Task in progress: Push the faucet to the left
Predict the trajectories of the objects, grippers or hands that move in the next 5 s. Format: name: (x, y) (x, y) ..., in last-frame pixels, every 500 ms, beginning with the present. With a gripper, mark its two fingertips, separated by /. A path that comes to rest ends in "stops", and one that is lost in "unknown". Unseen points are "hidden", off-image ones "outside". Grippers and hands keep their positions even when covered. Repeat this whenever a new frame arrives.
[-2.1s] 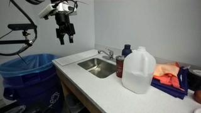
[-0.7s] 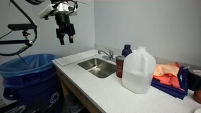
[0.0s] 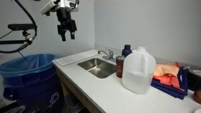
gripper: (73, 39)/(65, 41) (78, 23)/(70, 25) (80, 25)/(72, 28) (97, 38)/(89, 38) (101, 44)/(94, 43) (101, 44)/(94, 42) (105, 49)/(98, 48) (112, 55)/(105, 53) (114, 55)/(107, 53) (112, 54)/(105, 53) (111, 54)/(103, 52)

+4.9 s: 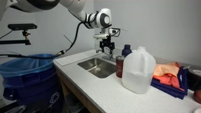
gripper: (111, 54)/(104, 52) (108, 53)/(101, 51) (106, 52)/(100, 50) (104, 48)/(98, 47) (103, 46)/(97, 44) (107, 45)/(100, 44) (108, 48)/(102, 46) (107, 50)/(101, 48) (108, 49)/(102, 47) (111, 42)/(104, 41) (107, 39)/(100, 38)

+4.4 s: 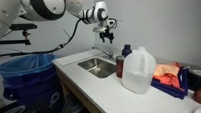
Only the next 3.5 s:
gripper: (111, 43)/(104, 42) (108, 40)/(101, 39) (99, 39)/(92, 38) (94, 40)/(87, 39) (92, 41)/(86, 41) stops

